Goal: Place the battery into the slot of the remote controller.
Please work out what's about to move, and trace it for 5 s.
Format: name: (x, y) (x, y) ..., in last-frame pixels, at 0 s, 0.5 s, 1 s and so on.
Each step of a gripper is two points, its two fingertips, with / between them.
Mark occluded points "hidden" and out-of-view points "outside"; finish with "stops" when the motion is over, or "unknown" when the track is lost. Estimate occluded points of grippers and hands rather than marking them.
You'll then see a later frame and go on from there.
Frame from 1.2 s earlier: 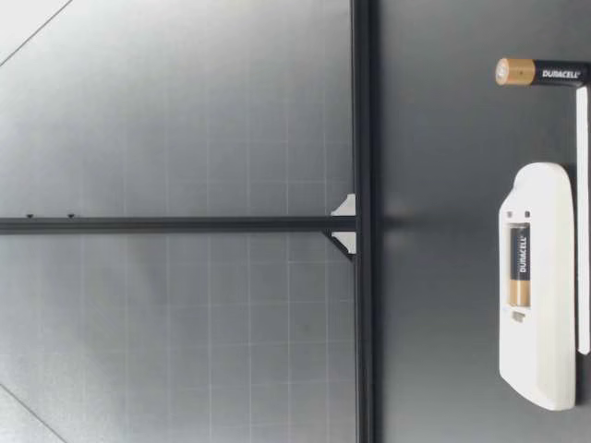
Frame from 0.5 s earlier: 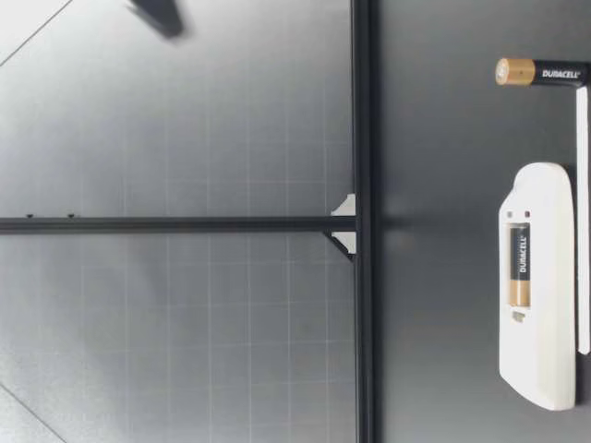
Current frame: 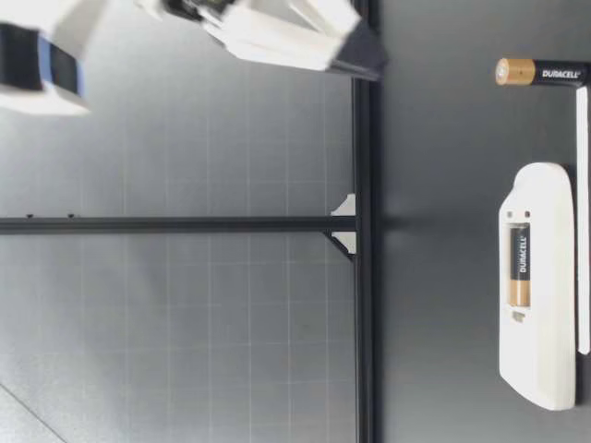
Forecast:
black and copper Duracell battery: (543, 73) (543, 73) (543, 73) (544, 72) (490, 118) (452, 182) (450, 230) (476, 243) (503, 256) (518, 264) (522, 263)
robot's left gripper: outside outside outside outside outside (401, 400)/(401, 400) (475, 366)/(475, 366) (516, 371)/(516, 371) stops
robot's right gripper: (385, 50)/(371, 60) (487, 51)/(451, 67) (526, 59)/(484, 74) (528, 62)/(499, 72) (485, 81)/(473, 85) (398, 184)/(391, 183) (440, 211)/(432, 210) (468, 241)/(458, 238) (497, 231)/(486, 228) (519, 235)/(507, 232) (527, 252)/(490, 241)

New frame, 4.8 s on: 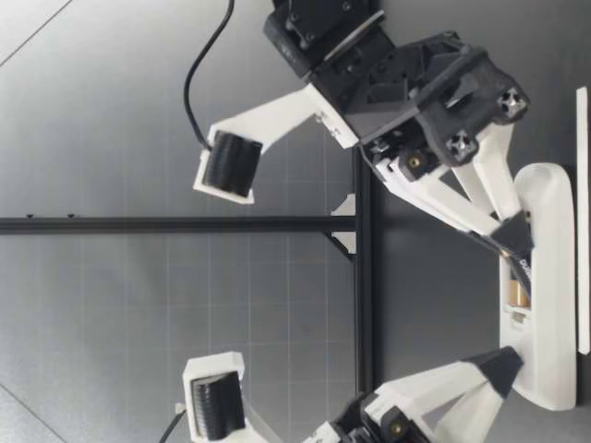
robot's left gripper: (516, 374)/(516, 374) (514, 376)/(514, 376) (514, 376)/(514, 376) (513, 375)/(513, 375) (515, 377)/(515, 377) (515, 378)/(515, 378) (508, 368)/(508, 368) (489, 285)/(489, 285) (527, 256)/(527, 256) (454, 262)/(454, 262) (319, 287)/(319, 287)
robot's right gripper: (526, 237)/(502, 231) (451, 258)/(443, 233) (421, 201)/(437, 185) (482, 190)/(486, 185) (500, 204)/(504, 199) (517, 212)/(520, 207) (493, 172)/(495, 168) (433, 121)/(433, 118) (434, 122)/(434, 120) (409, 137)/(409, 135) (322, 148)/(321, 147)

